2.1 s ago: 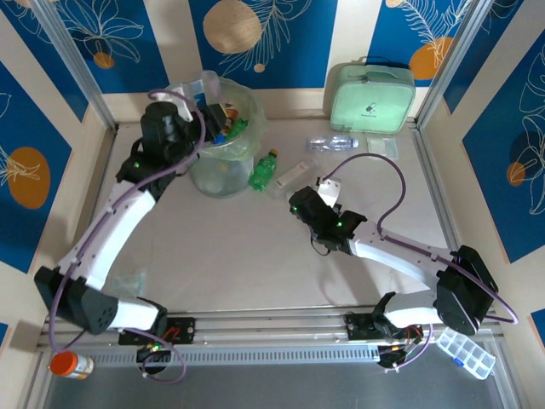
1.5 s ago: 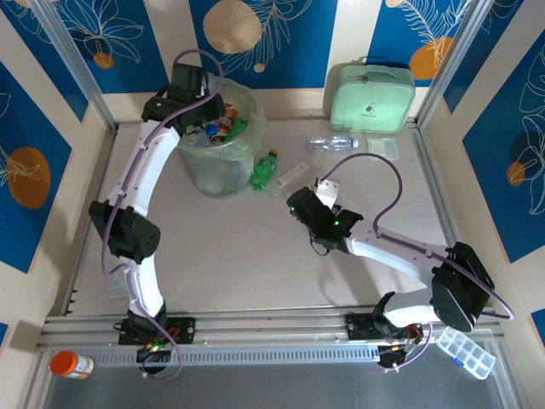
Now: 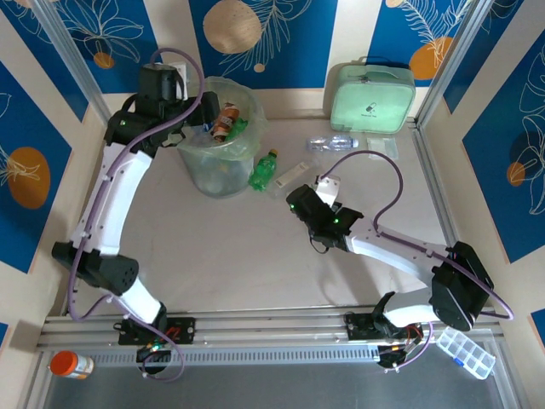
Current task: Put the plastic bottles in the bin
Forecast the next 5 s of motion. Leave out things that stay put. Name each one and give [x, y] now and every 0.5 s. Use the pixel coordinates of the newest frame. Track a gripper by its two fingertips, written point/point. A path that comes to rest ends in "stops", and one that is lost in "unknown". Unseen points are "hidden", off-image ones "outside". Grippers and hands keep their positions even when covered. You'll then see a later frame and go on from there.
clear bottle with wide neck: hidden [317, 190] [317, 190] [317, 190] [318, 190] [326, 199] [308, 207] [290, 214] [282, 218] [281, 217] [261, 195]
robot's left gripper: [185, 106]/[213, 103] [229, 165]/[255, 171] [235, 210]/[257, 217] [215, 201]/[238, 205] [206, 199]/[229, 201] [218, 201]/[246, 206] [265, 216]/[284, 222] [276, 218]/[290, 223] [277, 213]/[286, 216] [277, 212]/[284, 215] [258, 201]/[269, 205]
robot's right gripper: [305, 196]/[329, 202] [314, 193]/[336, 202] [332, 191]/[348, 206] [326, 175]/[337, 196] [326, 183]/[333, 199] [334, 191]/[341, 205] [315, 188]/[328, 198] [288, 197]/[302, 203] [279, 200]/[294, 205] [276, 197]/[300, 206] [315, 193]/[339, 204]

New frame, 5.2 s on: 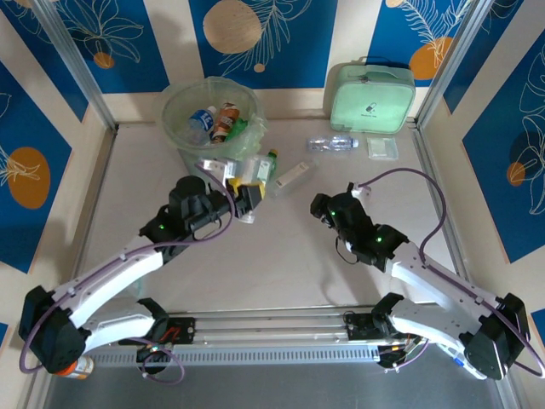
clear bottle with wide neck: [253, 186] [227, 132] [216, 108] [219, 115] [222, 119] stops
square clear bottle with white label: [293, 177] [293, 177] [293, 177] [293, 177] [293, 177] [293, 177] [293, 177] [293, 177] [293, 177] [295, 180] [304, 191]
robot's left gripper: [248, 181]/[261, 185] [205, 100]/[223, 98] [210, 106]/[227, 104] [212, 118]/[231, 117] [210, 117]/[236, 117] [201, 117]/[229, 117] [222, 190]/[245, 192] [212, 206]/[234, 208] [207, 205]/[230, 206] [208, 205]/[230, 206] [223, 208]/[246, 211]
robot's right gripper: [322, 200]/[346, 211] [307, 204]/[333, 212] [302, 201]/[329, 207] [306, 198]/[333, 205] [306, 198]/[334, 205] [311, 196]/[337, 204] [317, 196]/[343, 205] [317, 191]/[335, 205] [297, 166]/[316, 186] [297, 173]/[311, 189] [313, 187]/[324, 199]

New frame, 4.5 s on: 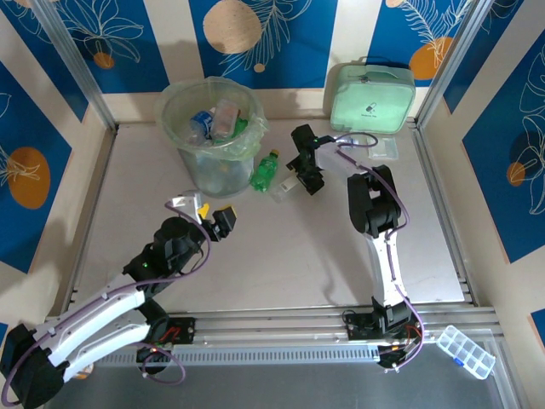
square clear bottle with white label: [295, 180] [304, 191] [309, 202] [301, 209] [295, 214] [290, 214] [284, 210] [243, 142] [207, 89] [208, 91] [203, 97]
robot's left gripper: [208, 205]/[230, 206] [223, 208]/[247, 211] [262, 219]/[281, 224] [278, 221]/[293, 227] [285, 222]/[295, 227] [286, 223]/[293, 228] [276, 220]/[285, 225] [253, 175]/[265, 180] [201, 109]/[217, 107] [196, 102]/[212, 104] [192, 112]/[207, 115]
robot's right gripper: [297, 173]/[311, 189] [313, 188]/[324, 199] [305, 194]/[319, 203] [291, 203]/[306, 208] [283, 202]/[297, 207] [279, 201]/[298, 207] [302, 192]/[327, 203] [316, 197]/[339, 209] [305, 198]/[331, 208] [296, 199]/[323, 206] [293, 201]/[321, 207]

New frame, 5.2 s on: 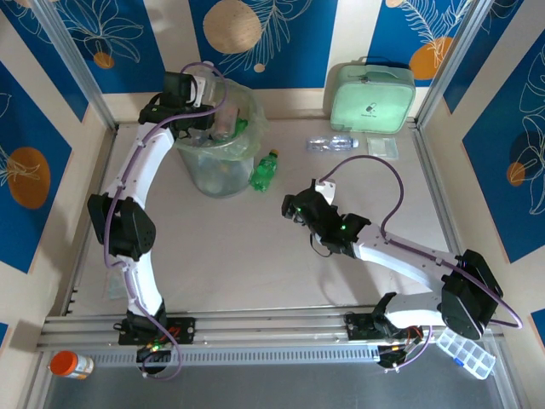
green bottle with yellow cap: [265, 171] [265, 171] [265, 171] [265, 171] [265, 171] [267, 174] [274, 181] [280, 188] [278, 203] [275, 208] [274, 206]
robot's left gripper: [194, 113]/[209, 116] [185, 104]/[213, 108] [195, 124]/[221, 126] [217, 196]/[239, 199] [203, 204]/[223, 206] [191, 203]/[211, 203] [192, 204]/[213, 204] [219, 206]/[246, 209] [257, 211]/[276, 220] [267, 213]/[279, 221] [271, 214]/[279, 220]
robot's right gripper: [293, 200]/[320, 206] [294, 199]/[321, 205] [292, 198]/[318, 202] [296, 190]/[315, 199] [271, 167]/[289, 181] [262, 163]/[277, 176] [264, 166]/[273, 174] [281, 177]/[291, 185] [274, 202]/[285, 202] [269, 206]/[281, 204] [269, 204]/[288, 203]

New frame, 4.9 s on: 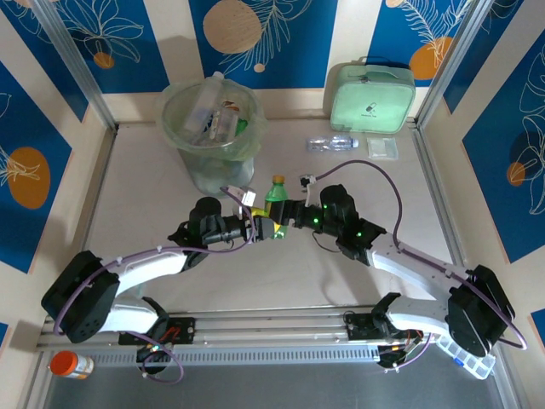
green bottle with yellow cap: [277, 208] [253, 169] [215, 90] [189, 81] [207, 105] [207, 111] [204, 117] [204, 124] stops
robot's left gripper: [271, 215]/[279, 221] [248, 193]/[258, 198] [208, 107]/[225, 107] [181, 97]/[198, 97] [197, 119]/[211, 122] [191, 118]/[216, 124] [187, 90]/[208, 94] [201, 104]/[217, 107] [207, 107]/[221, 111] [205, 102]/[233, 110] [208, 163]/[232, 169]
robot's right gripper: [270, 206]/[285, 204] [298, 196]/[322, 199] [290, 206]/[317, 208] [279, 210]/[306, 206] [275, 208]/[303, 204] [276, 207]/[304, 203] [276, 208]/[304, 204] [274, 208]/[303, 204] [275, 209]/[303, 204] [275, 209]/[303, 204] [296, 190]/[322, 192]

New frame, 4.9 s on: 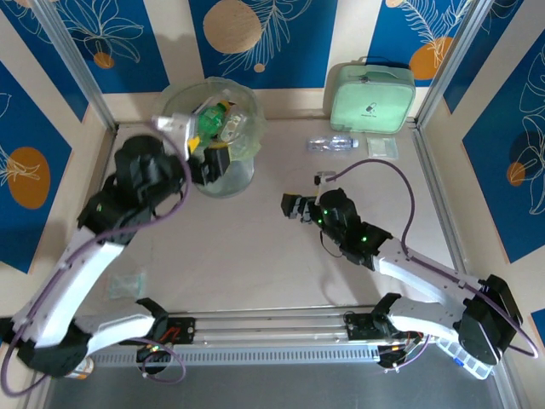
bluish clear bottle with white cap: [332, 144] [332, 144] [332, 144] [332, 145] [334, 150] [335, 158] [326, 179] [293, 199] [277, 200] [278, 209] [278, 210]
robot's left gripper: [201, 139]/[228, 146] [247, 211]/[267, 221] [261, 220]/[279, 229] [259, 216]/[277, 225] [256, 213]/[274, 222] [252, 211]/[271, 219] [246, 207]/[269, 218] [248, 211]/[275, 225] [267, 218]/[287, 232] [270, 217]/[286, 229] [272, 221]/[285, 231]
robot's right gripper: [289, 195]/[316, 194] [319, 164]/[339, 178] [333, 140]/[345, 161] [333, 135]/[340, 157] [335, 141]/[339, 161] [339, 152]/[341, 165] [327, 165]/[335, 178] [288, 193]/[299, 198] [271, 199]/[281, 200] [273, 209]/[284, 207] [272, 212]/[282, 210]

